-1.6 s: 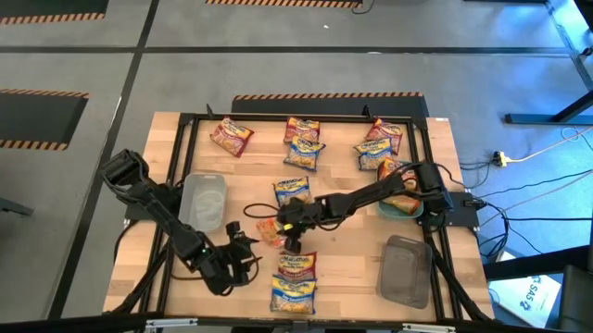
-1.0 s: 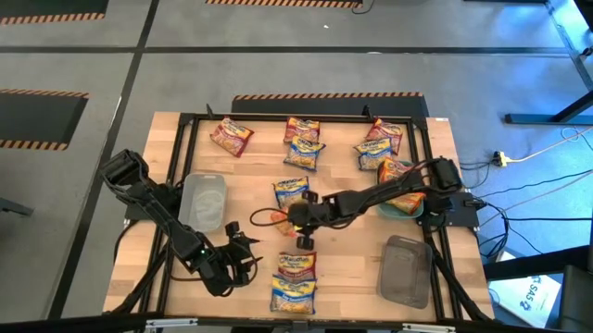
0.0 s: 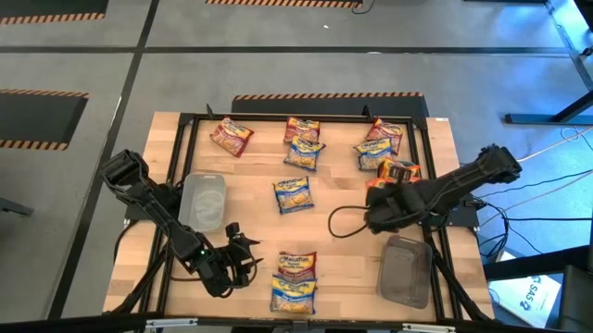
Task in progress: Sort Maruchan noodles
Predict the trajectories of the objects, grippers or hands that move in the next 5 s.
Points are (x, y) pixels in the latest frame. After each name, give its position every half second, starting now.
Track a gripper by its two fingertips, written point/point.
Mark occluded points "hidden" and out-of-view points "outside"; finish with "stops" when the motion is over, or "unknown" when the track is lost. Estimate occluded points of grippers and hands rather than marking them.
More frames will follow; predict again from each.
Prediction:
orange noodle packet: (383, 191) (392, 196) (398, 199) stops
robot's left gripper: (261, 244)/(263, 258) (261, 244)/(263, 258) (261, 243)/(264, 257) (262, 242)/(264, 257) (270, 234)/(273, 249) (285, 220)/(288, 235) (296, 213)/(299, 228) (295, 211)/(298, 225) (296, 211)/(299, 226) (296, 211)/(299, 226) (298, 224)/(299, 239)
robot's right gripper: (385, 198)/(387, 193) (405, 200)/(404, 195) (402, 207)/(402, 202) (399, 211)/(402, 196) (339, 220)/(341, 204) (317, 225)/(317, 209) (300, 229)/(300, 213) (296, 225)/(298, 209) (317, 222)/(321, 208) (315, 218)/(320, 205) (313, 226)/(316, 212)

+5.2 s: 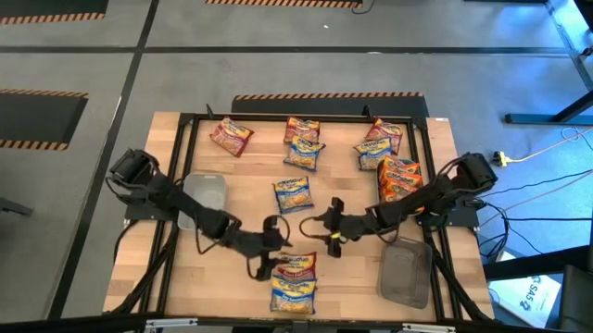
blue noodle packet: (293, 295) (293, 295) (293, 296) (293, 296) (293, 296) (293, 294) (294, 291) (294, 284) stops
red noodle packet: (296, 269) (296, 269) (296, 269) (297, 269) (298, 269) (300, 267) (302, 264) (305, 258) stops
robot's left gripper: (292, 248)/(290, 262) (286, 266)/(284, 281) (284, 270)/(282, 284) (284, 272)/(282, 281) (283, 276)/(283, 276) (284, 273)/(284, 273) (288, 270)/(288, 270) (291, 263)/(291, 263) stops
robot's right gripper: (312, 236)/(314, 221) (320, 267)/(320, 250) (320, 264)/(320, 248) (320, 264)/(320, 248) (320, 265)/(320, 248) (319, 263)/(320, 246) (319, 271)/(318, 248) (306, 269)/(306, 251) (295, 279)/(300, 260) (296, 285)/(301, 266) (292, 281)/(297, 265)

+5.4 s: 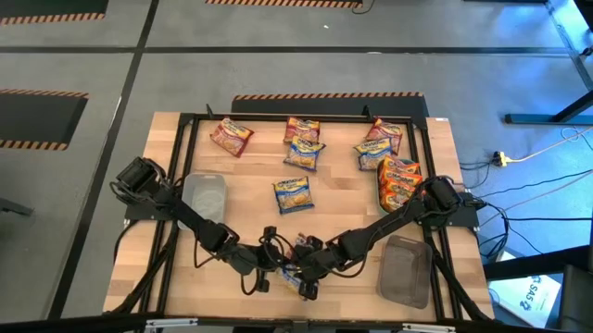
blue noodle packet: (294, 278) (294, 274) (304, 268) (351, 260) (396, 250) (402, 250) (409, 250) (408, 253) hidden hidden hidden
gray plastic container: (405, 271) (405, 271) (405, 271) (405, 271) (405, 271) (406, 271) (407, 270) (407, 269) (412, 274) stops
robot's left gripper: (292, 262)/(292, 262) (292, 255)/(292, 262) (275, 268)/(274, 276) stops
robot's right gripper: (294, 275)/(295, 270) (295, 273)/(295, 272) (307, 272)/(307, 271) (356, 261)/(356, 260) (404, 248)/(404, 246) (407, 246)/(407, 244) (412, 250)/(412, 249) (412, 256)/(412, 255) (421, 260)/(421, 259) (416, 261)/(415, 260) (411, 255)/(410, 254)

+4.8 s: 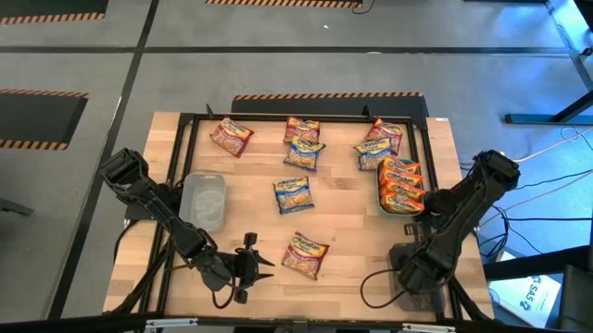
robot's left gripper: (275, 266)/(274, 274) (276, 264)/(275, 273) (276, 264)/(275, 273) (277, 263)/(276, 271) (277, 262)/(276, 270) (284, 242)/(284, 258) (284, 206)/(290, 220) (278, 174)/(285, 184) (280, 182)/(285, 191) (288, 196)/(289, 196) (292, 199)/(292, 199)
robot's right gripper: (414, 257)/(414, 256) (409, 251)/(409, 250) (409, 253)/(410, 248) (413, 254)/(415, 244) (411, 256)/(412, 246) (380, 246)/(383, 237) (355, 241)/(359, 231) (332, 237)/(335, 228) (327, 237)/(330, 228) (326, 238)/(329, 229) (322, 239)/(325, 230)

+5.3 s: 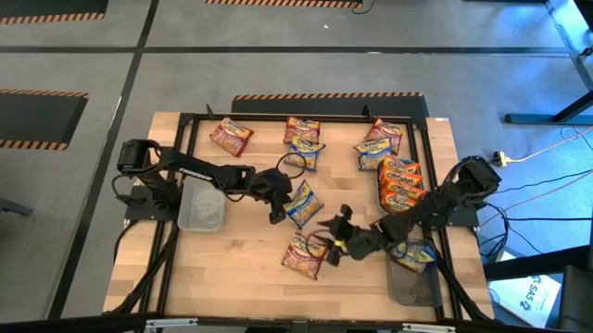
blue noodle packet: (302, 204) (301, 210) (302, 212) (304, 215) (304, 217) (305, 216) (309, 219) (314, 218) (311, 219) (306, 221) (304, 223)
robot's left gripper: (292, 201)/(292, 202) (293, 208)/(293, 208) (294, 207)/(294, 207) (297, 215)/(297, 215) (297, 214)/(297, 214) (300, 208)/(301, 213) (290, 204)/(290, 215) (285, 215)/(284, 229) (297, 216)/(297, 232) stops
robot's right gripper: (313, 235)/(317, 224) (308, 213)/(316, 195) (312, 211)/(318, 194) (309, 219)/(311, 201) (304, 228)/(304, 214) (304, 224)/(304, 218) (310, 223)/(310, 217) (313, 224)/(313, 217) (311, 225)/(311, 218) (305, 229)/(305, 222) (299, 230)/(299, 223)

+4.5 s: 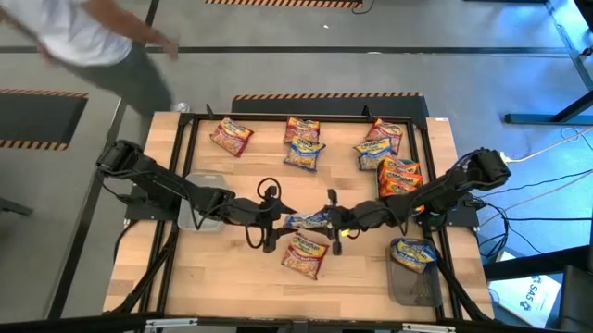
blue noodle packet: (306, 221) (304, 223) (301, 225) (299, 228) (301, 228) (302, 229) (302, 230) (302, 232) (321, 243) (385, 261) (408, 262)
robot's left gripper: (298, 214)/(298, 229) (299, 216)/(299, 228) (299, 221)/(299, 227) (293, 227)/(292, 232) (292, 228)/(292, 234) (293, 228)/(293, 234) (293, 229)/(293, 235) (288, 229)/(287, 239) (273, 240)/(271, 250) stops
robot's right gripper: (305, 229)/(305, 222) (299, 230)/(299, 223) (300, 238)/(299, 224) (326, 240)/(324, 220) (310, 237)/(307, 215) (294, 245)/(293, 223) (294, 241)/(293, 231) (295, 237)/(294, 230) (331, 251)/(330, 243) (386, 269)/(387, 262) (410, 275)/(412, 269)

